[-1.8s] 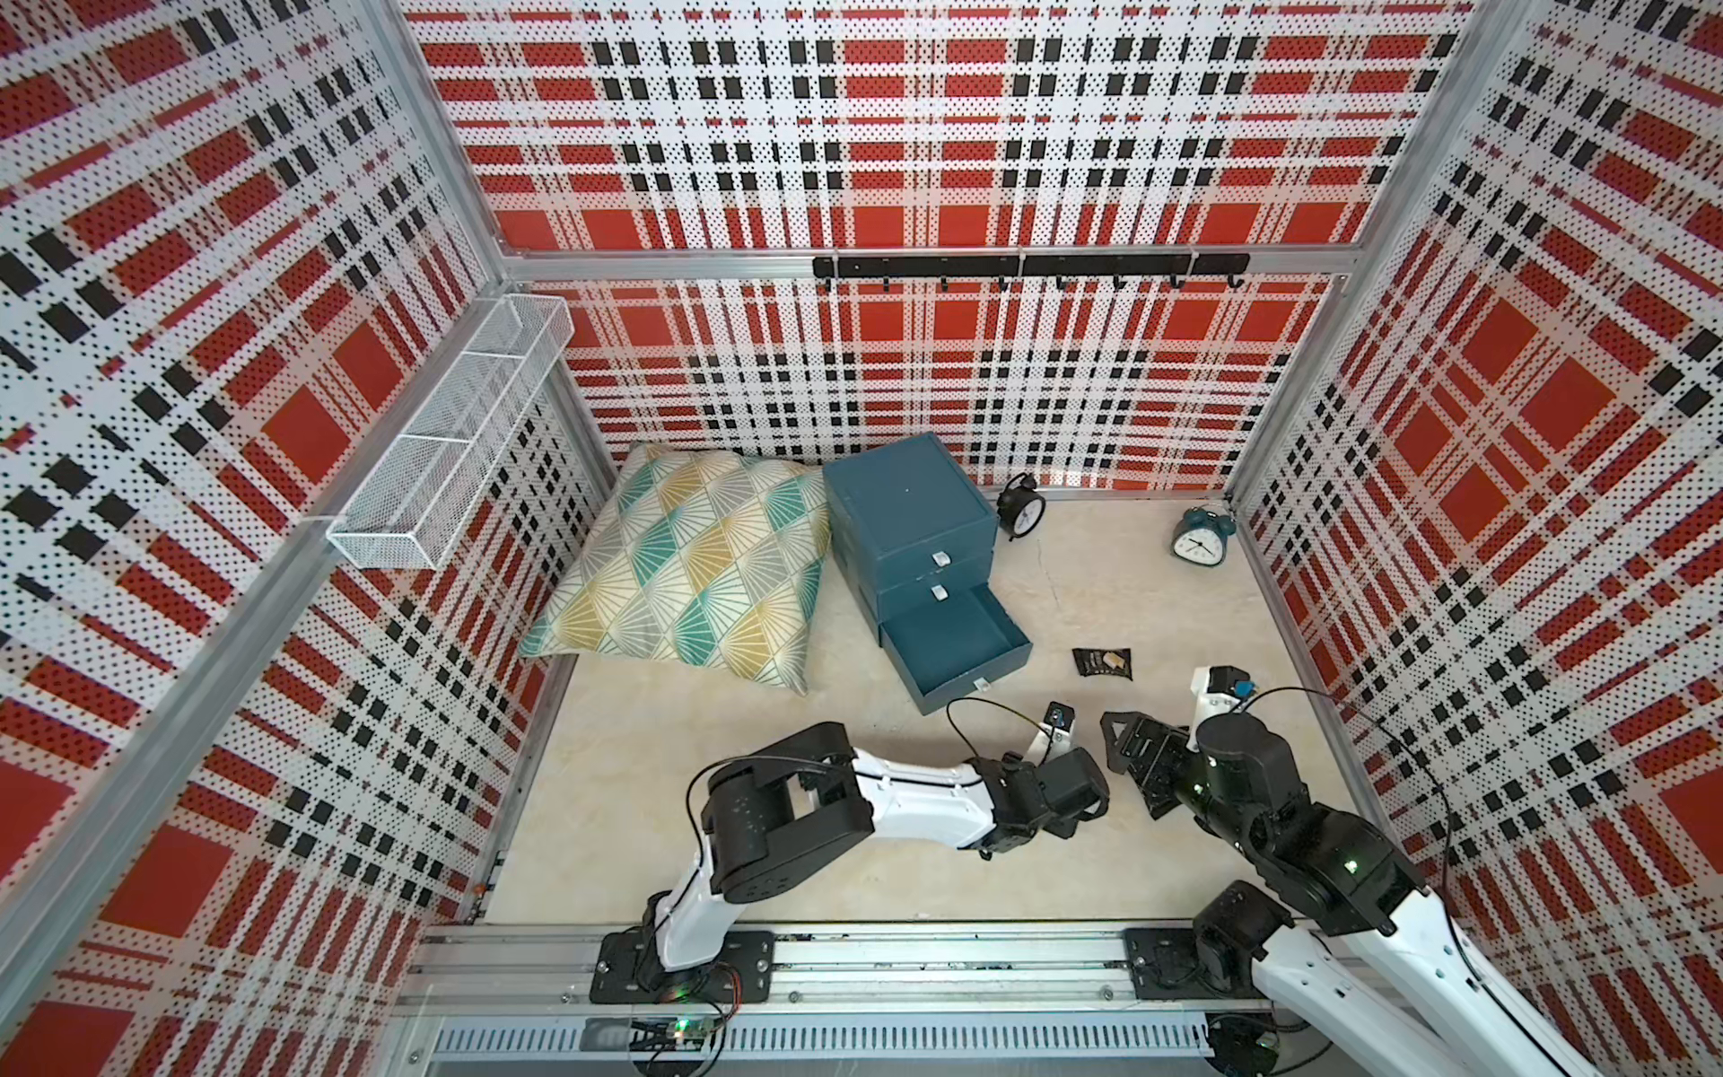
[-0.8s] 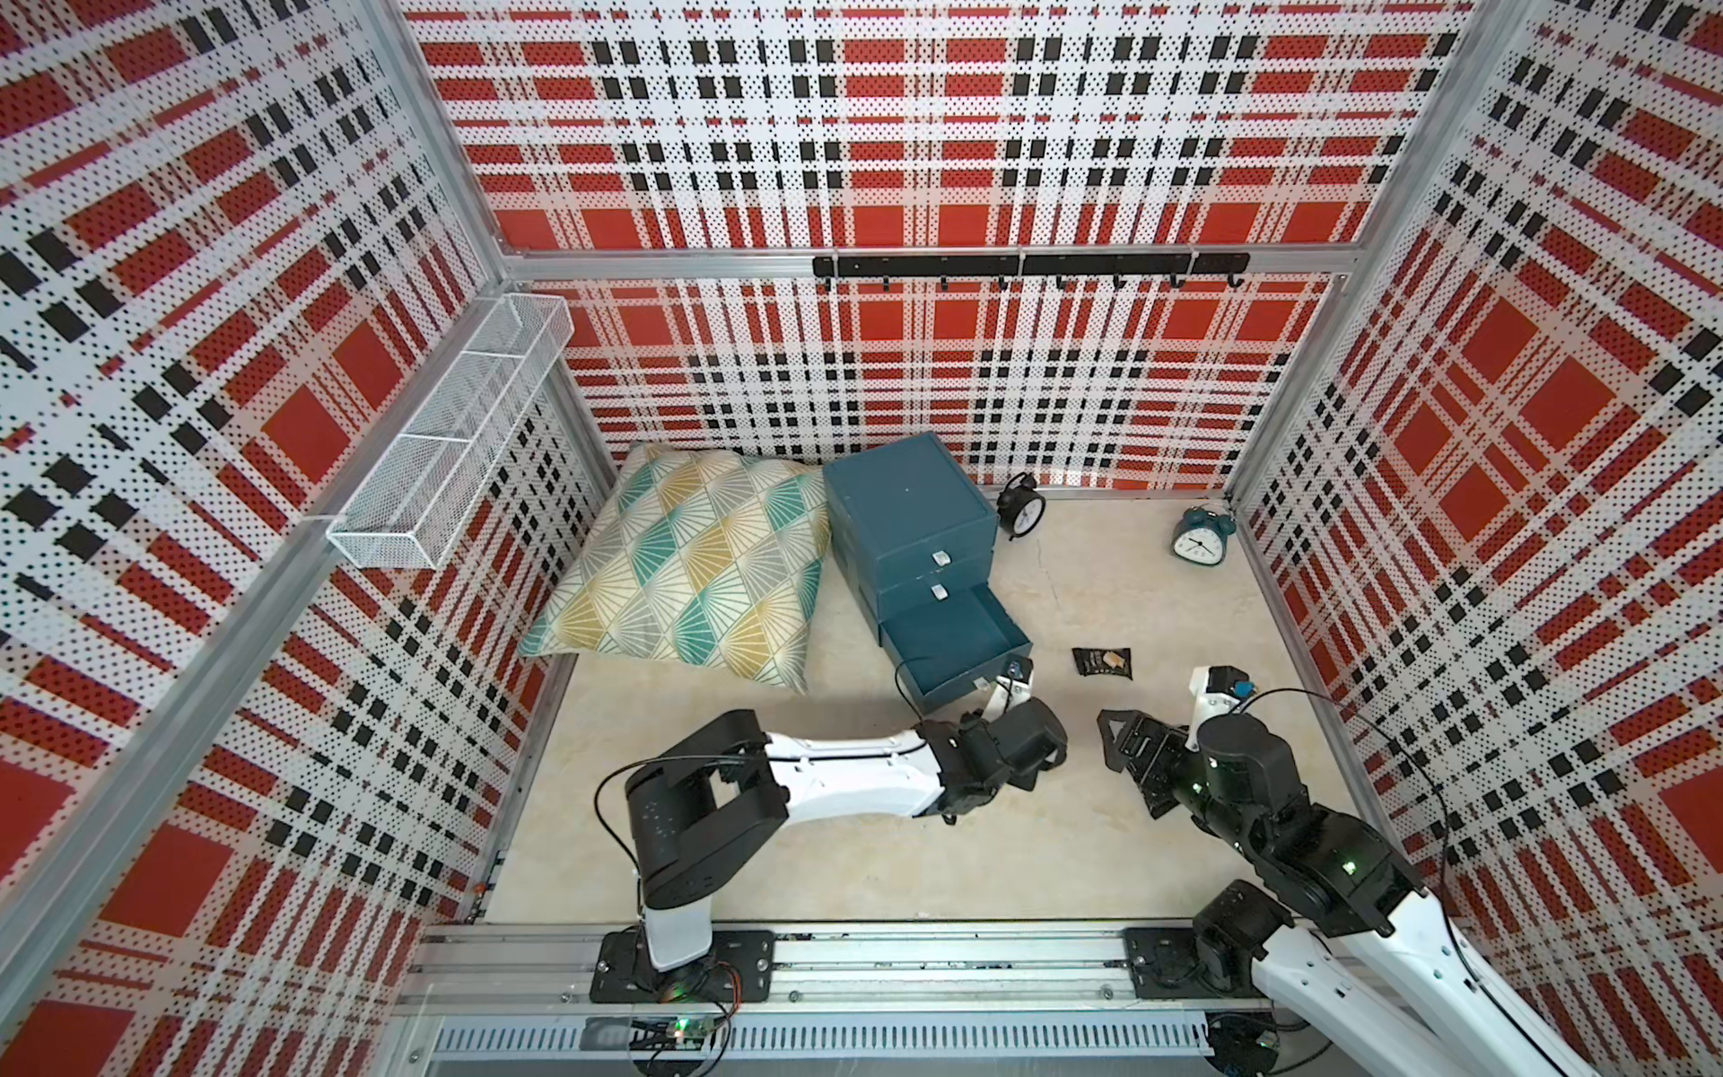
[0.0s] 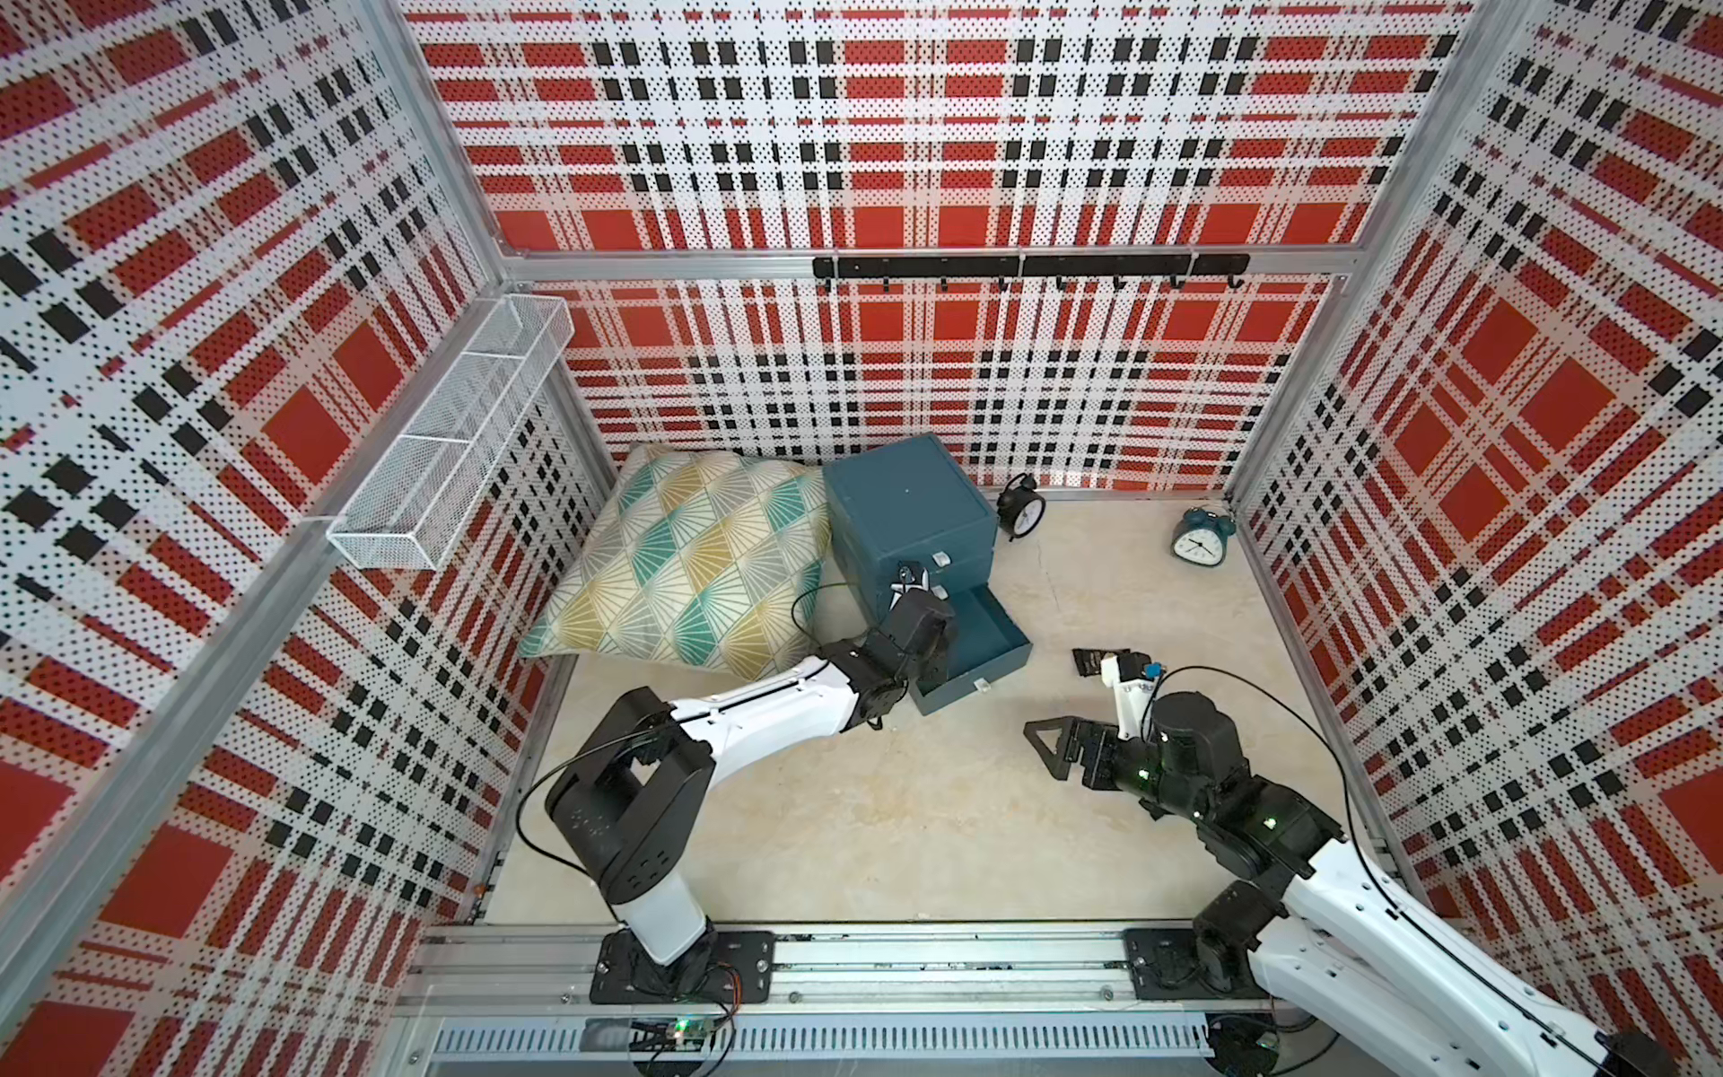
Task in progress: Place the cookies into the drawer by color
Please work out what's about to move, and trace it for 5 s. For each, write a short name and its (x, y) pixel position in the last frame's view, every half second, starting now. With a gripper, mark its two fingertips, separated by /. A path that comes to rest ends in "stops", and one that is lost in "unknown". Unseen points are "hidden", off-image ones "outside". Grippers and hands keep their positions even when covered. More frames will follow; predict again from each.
black and orange cookie packet: (1101, 660) (1101, 660) (1101, 660) (1101, 660) (1101, 660) (1099, 661) (1101, 665) (1097, 664) (1064, 647) (1009, 627) (970, 627)
robot's left gripper: (910, 636)/(940, 638) (909, 632)/(958, 637) (938, 630)/(999, 640) (985, 649)/(1051, 682) (970, 674)/(1030, 713) (975, 667)/(1036, 707) (975, 668)/(1036, 707) (957, 668)/(1018, 708) (911, 649)/(973, 681) (884, 637)/(942, 657) (878, 643)/(933, 650)
robot's right gripper: (1026, 730)/(1075, 735) (1018, 728)/(1067, 732) (1057, 706)/(1117, 723) (1080, 680)/(1145, 705) (1078, 643)/(1136, 675) (1069, 630)/(1121, 665) (1089, 641)/(1120, 659) (1078, 658)/(1103, 669) (1047, 619)/(1072, 631) (984, 594)/(1007, 604) (959, 595)/(994, 609)

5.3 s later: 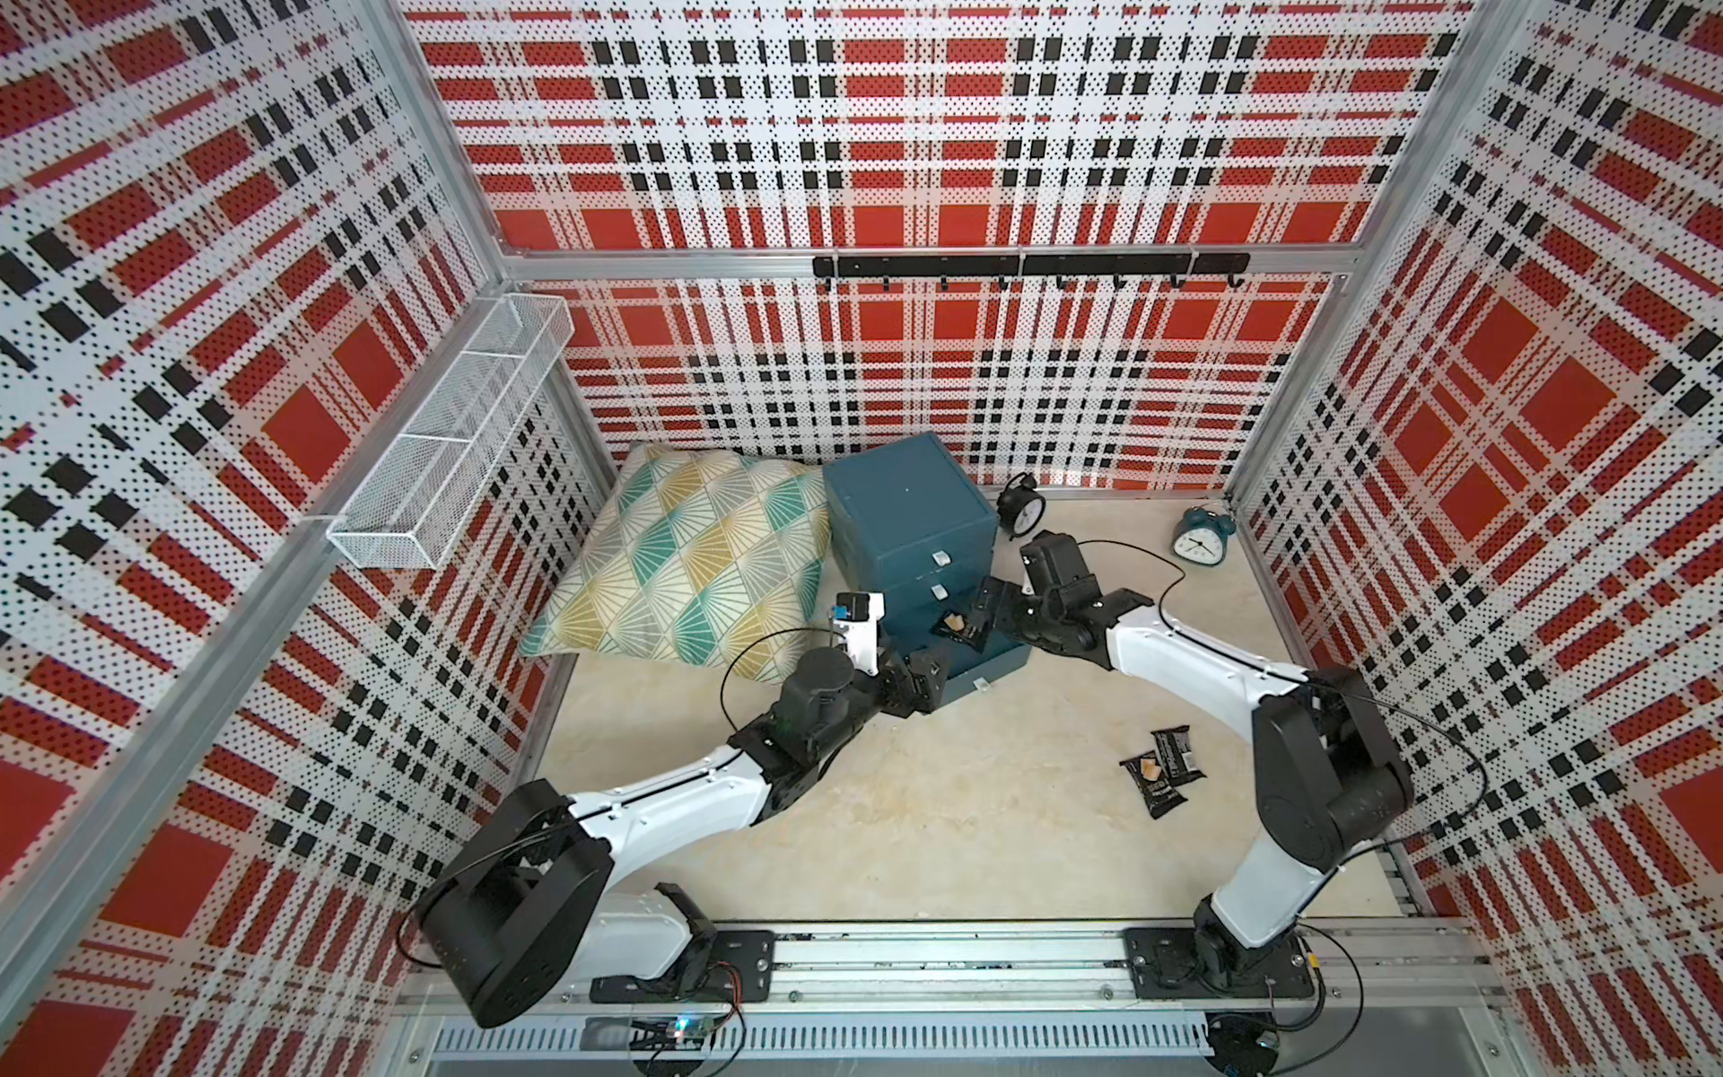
black and orange cookie packet: (1152, 784) (1152, 784) (1152, 784) hidden (1131, 780) (1111, 765) (1106, 764) (1090, 762) (1078, 750) (1067, 734) (1055, 719)
robot's left gripper: (898, 643)/(953, 653) (978, 672)/(1037, 701) (1016, 703)/(1072, 744) (1016, 703)/(1072, 745) (1014, 700)/(1070, 742) (1004, 689)/(1061, 732) (1010, 694)/(1066, 737) (1006, 690)/(1063, 732) (994, 681)/(1051, 719) (976, 669)/(1034, 700) (963, 668)/(1022, 699)
robot's right gripper: (966, 603)/(1022, 624) (1042, 645)/(1105, 674) (1107, 723)/(1169, 773) (1111, 762)/(1170, 808) (1072, 738)/(1127, 779) (1077, 720)/(1141, 745) (1079, 751)/(1132, 764) (1078, 763)/(1118, 773) (1078, 762)/(1120, 772) (1071, 753)/(1097, 757) (1049, 732)/(1073, 737)

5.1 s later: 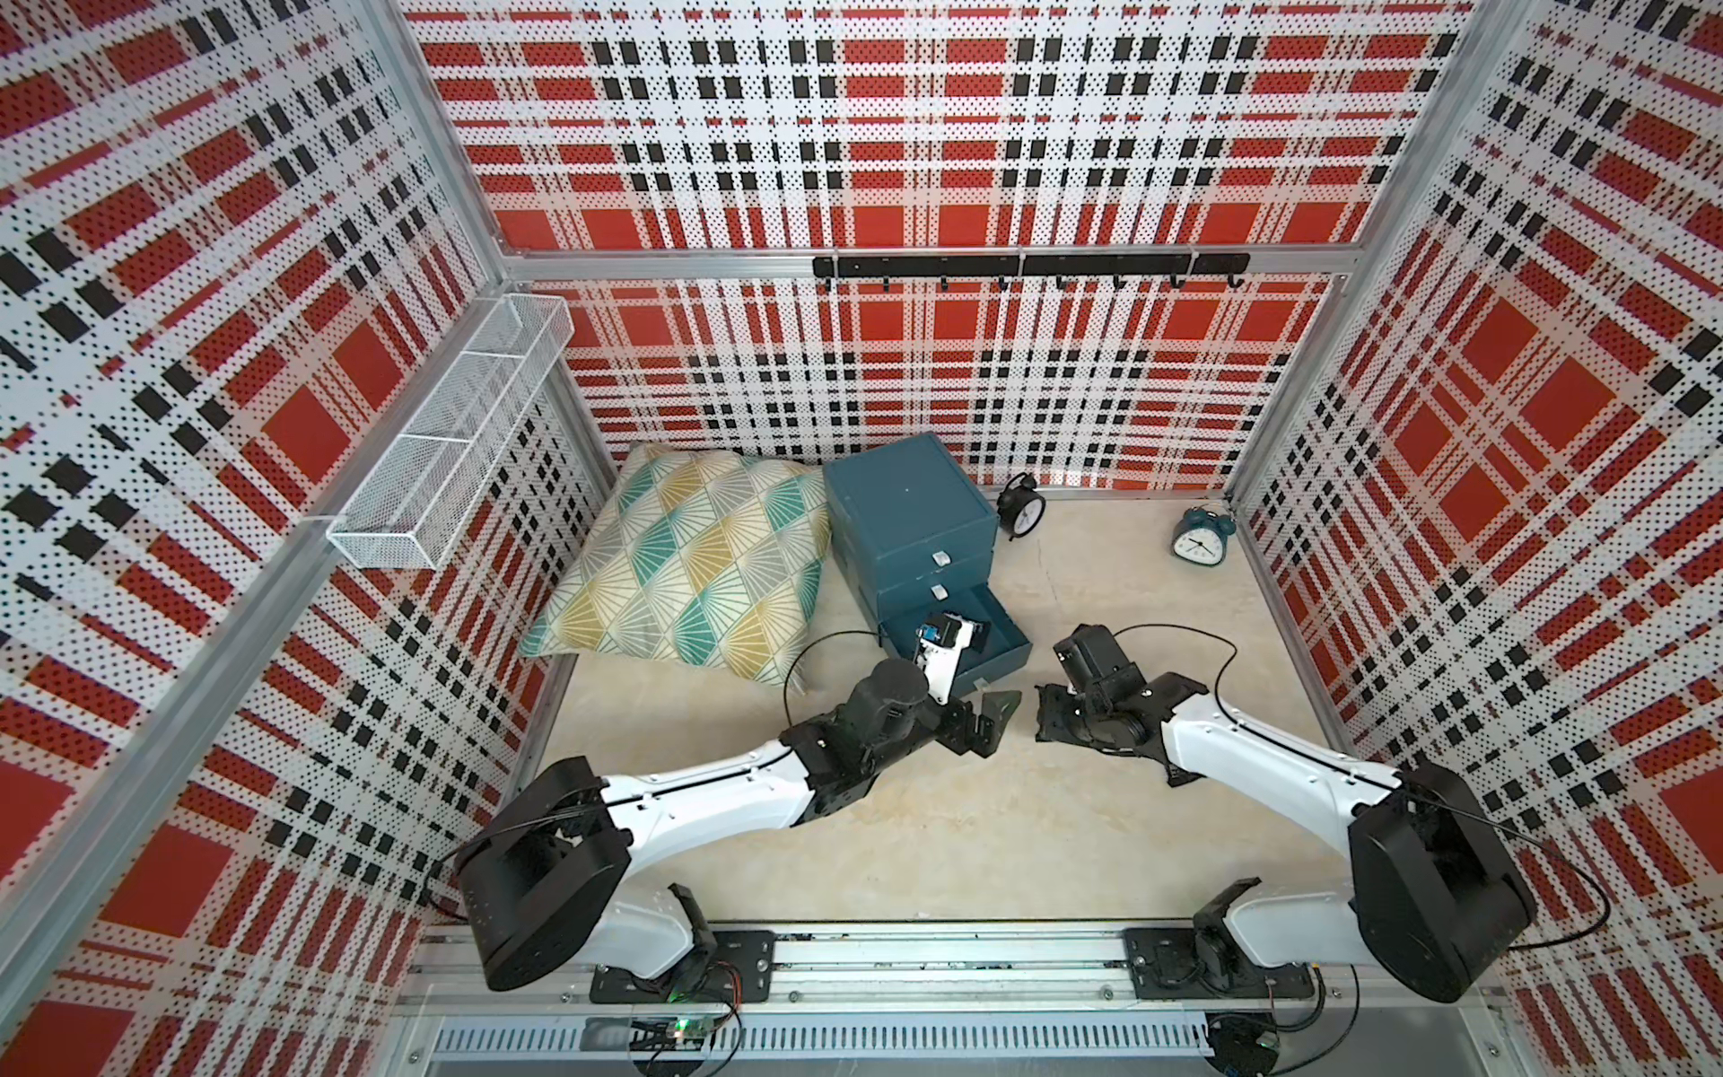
black and orange cookie packet: (1053, 716) (1018, 668) hidden hidden (918, 635) stops
black cookie packet: (1176, 754) (1176, 754) (1176, 754) (1176, 754) (1176, 754) (1176, 754) (1176, 754) (1158, 762) (1142, 762) stops
robot's left gripper: (957, 666)/(1017, 696) (912, 648)/(971, 664) (904, 643)/(964, 658) (908, 646)/(968, 662) (970, 674)/(1027, 707) (1018, 702)/(1072, 744) (1019, 708)/(1074, 751) (1021, 706)/(1075, 749) (1033, 708)/(1087, 753) (1027, 718)/(1081, 764) (1014, 712)/(1070, 757)
robot's right gripper: (1039, 717)/(1063, 721) (976, 646)/(998, 651) (914, 631)/(940, 635) (926, 645)/(982, 653) (1011, 660)/(1075, 678) (1123, 674)/(1185, 712) (1148, 700)/(1205, 742) (1126, 722)/(1172, 754) (1132, 730)/(1180, 766) (1130, 741)/(1173, 771) (1123, 740)/(1145, 752)

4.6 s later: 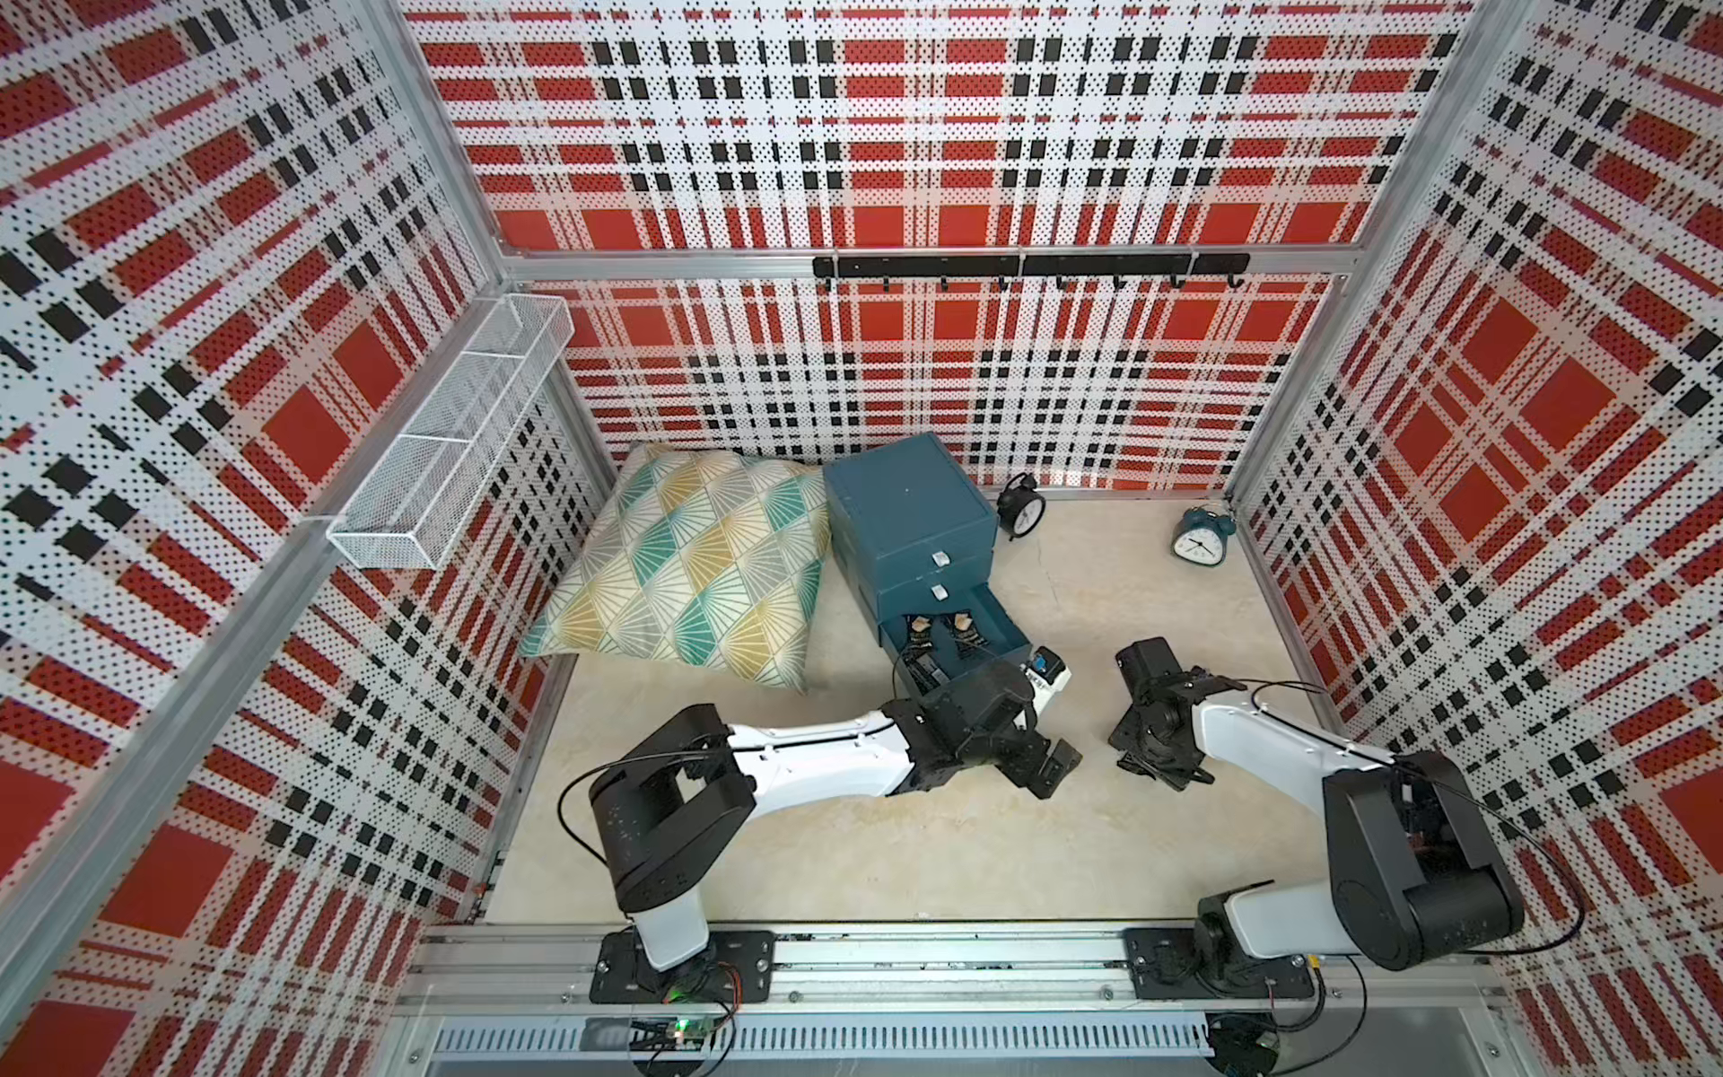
black cookie packet: (1147, 765) (1131, 757) (1072, 719) (1026, 700) stops
robot's left gripper: (1024, 717)/(1079, 763) (1009, 707)/(1065, 751) (952, 659)/(1012, 692) (918, 638)/(978, 661) (923, 644)/(982, 665) (980, 674)/(1036, 701) (991, 695)/(1034, 718) (992, 695)/(1034, 718) (991, 694)/(1033, 717) (967, 670)/(1020, 695) (963, 669)/(1016, 693)
robot's right gripper: (1131, 743)/(1170, 769) (1114, 738)/(1136, 750) (1053, 706)/(1075, 714) (1000, 641)/(1021, 647) (1021, 693)/(1044, 697) (1037, 718)/(1056, 726) (1044, 712)/(1059, 720) (1044, 713)/(1051, 717) (1050, 703)/(1052, 704) (1058, 691)/(1074, 700) (1035, 697)/(1060, 710)

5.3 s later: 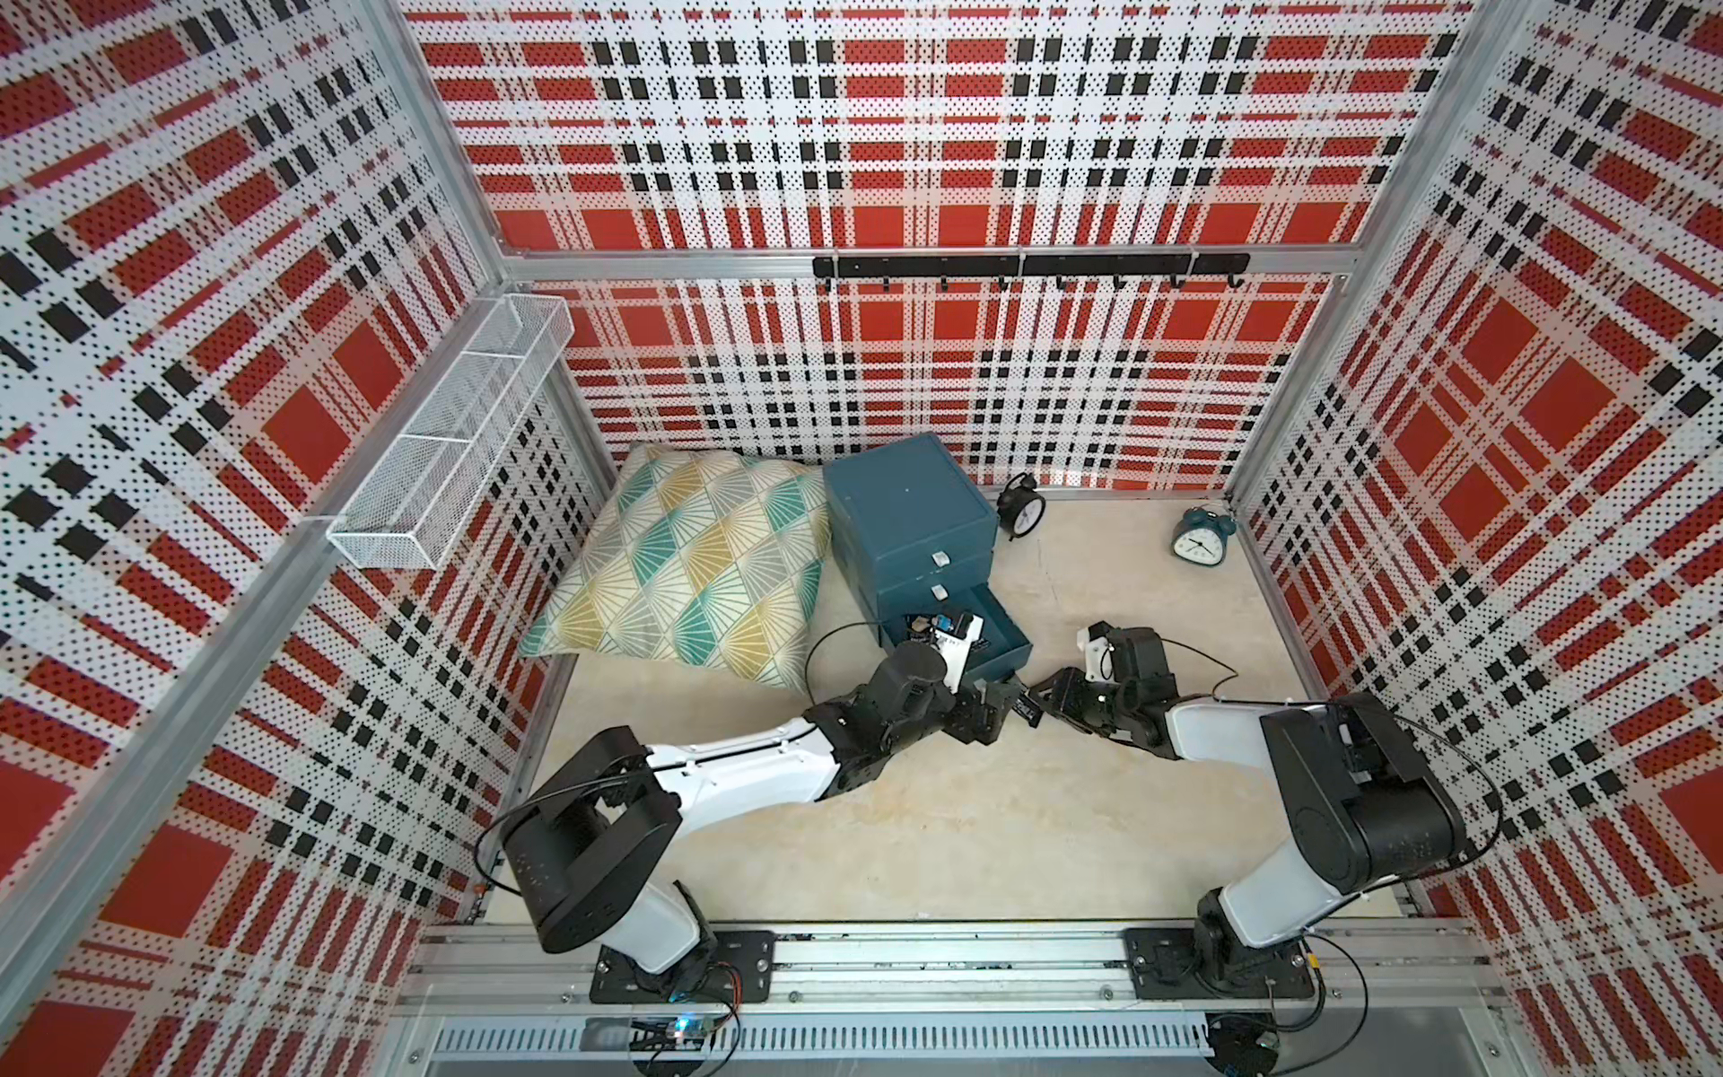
teal drawer: (956, 649) (956, 649) (956, 649) (956, 649) (956, 649) (956, 649) (956, 649) (956, 649) (951, 641) (938, 621) (926, 602)
black cookie packet: (1020, 703) (1026, 697) (1012, 663) (999, 628) (993, 625) (993, 625) (993, 625) (993, 625) (993, 625) hidden hidden
robot's left gripper: (965, 669)/(1017, 693) (963, 669)/(1016, 694) (941, 653)/(994, 678) (888, 639)/(945, 649) (883, 636)/(940, 644) (879, 629)/(937, 637) (858, 570)/(916, 561) (810, 525)/(844, 501) (839, 530)/(864, 511) stops
robot's right gripper: (1031, 692)/(1045, 701) (1042, 686)/(1046, 689) (1047, 649)/(1052, 652) (1013, 604)/(1018, 607) (993, 598)/(1009, 607) (988, 618)/(1022, 630) (965, 685)/(1019, 685) (973, 718)/(1029, 714) (974, 716)/(1013, 712) (972, 681)/(983, 683) (943, 635)/(951, 641)

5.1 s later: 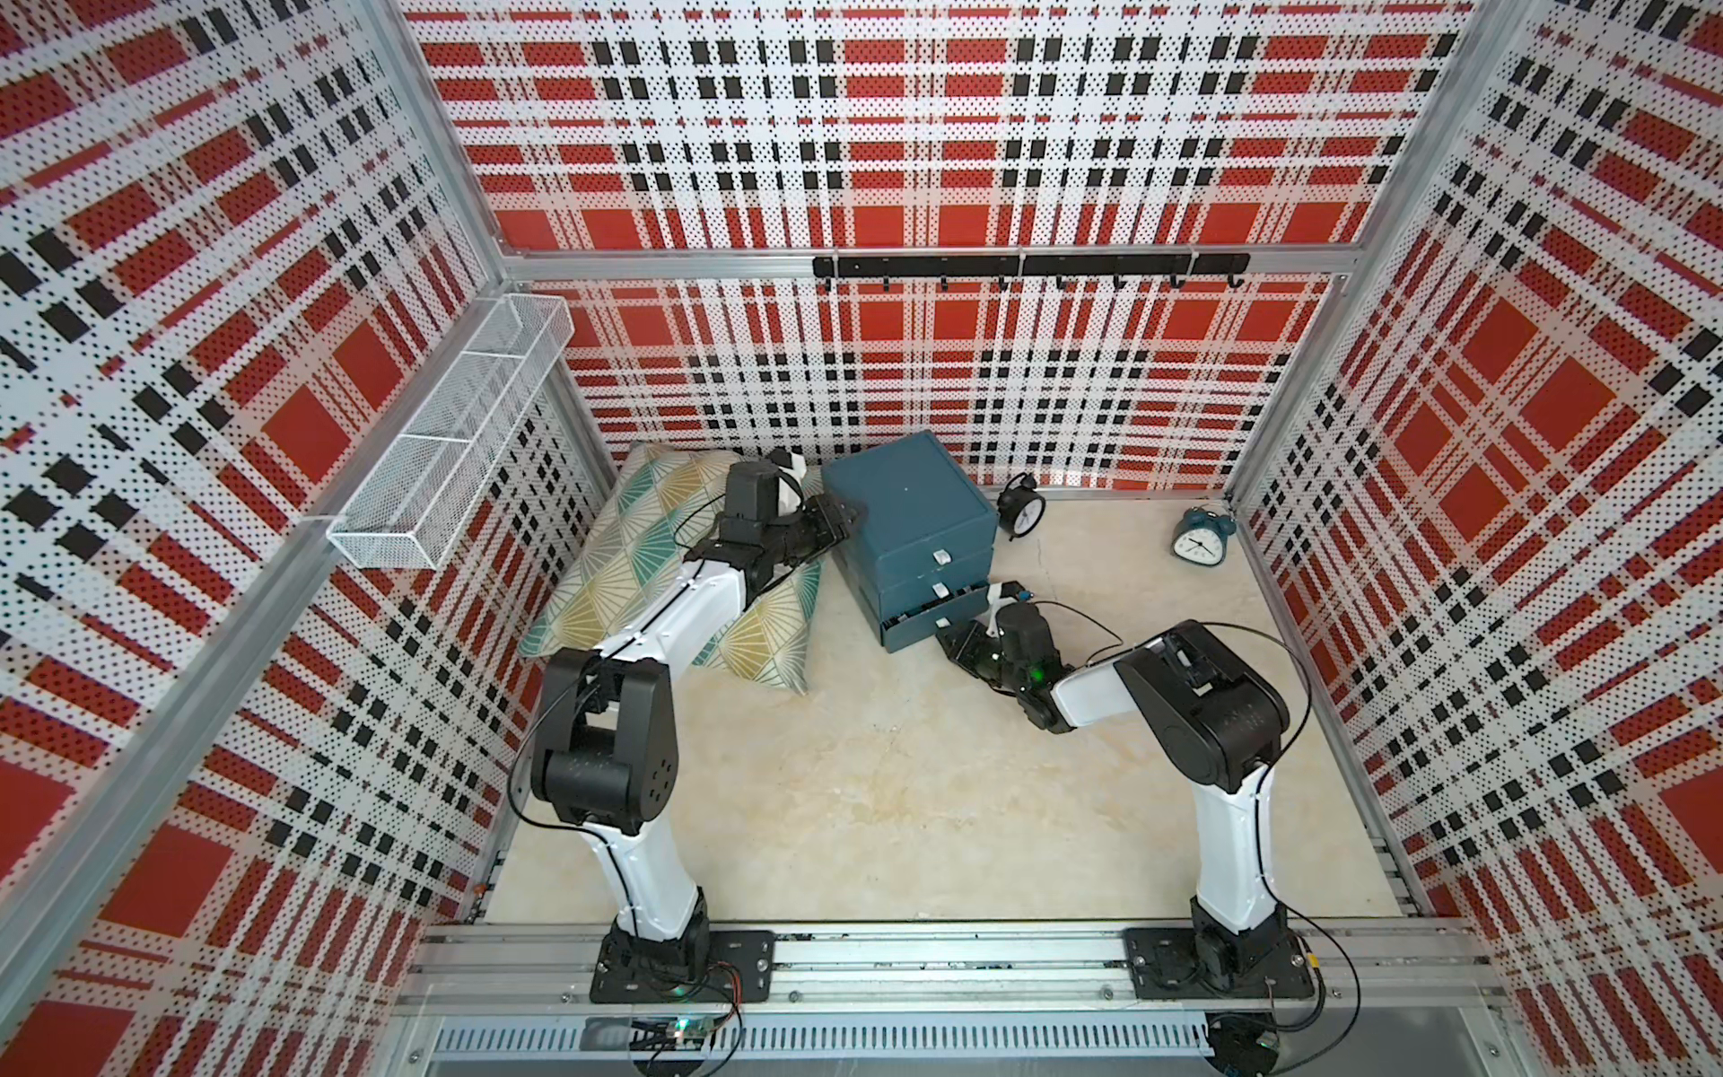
teal drawer cabinet: (910, 533) (910, 533) (910, 533) (910, 533) (913, 537) (945, 563) (975, 581) (1000, 590) (1015, 592) stops
teal drawer: (923, 598) (922, 593) (921, 590) (921, 590) (922, 592) (943, 621) (969, 642) (993, 653) (1007, 657) stops
robot's left gripper: (845, 528)/(868, 512) (852, 532)/(876, 516) (848, 548)/(887, 524) (860, 541)/(901, 520) (860, 540)/(893, 522) (877, 544)/(909, 530) (912, 562)/(948, 554) (939, 580)/(976, 574) (926, 547)/(977, 545) (914, 594)/(983, 607) (819, 659)/(890, 658)
robot's right gripper: (940, 630)/(947, 636) (931, 614)/(938, 622) (966, 591)/(989, 608) (982, 481)/(1027, 495) (950, 497)/(978, 501) (979, 551)/(1009, 554) (1013, 576)/(1049, 579) (1035, 577)/(1078, 582) (1067, 574)/(1131, 574) (1103, 636)/(1166, 634) (1119, 672)/(1189, 680)

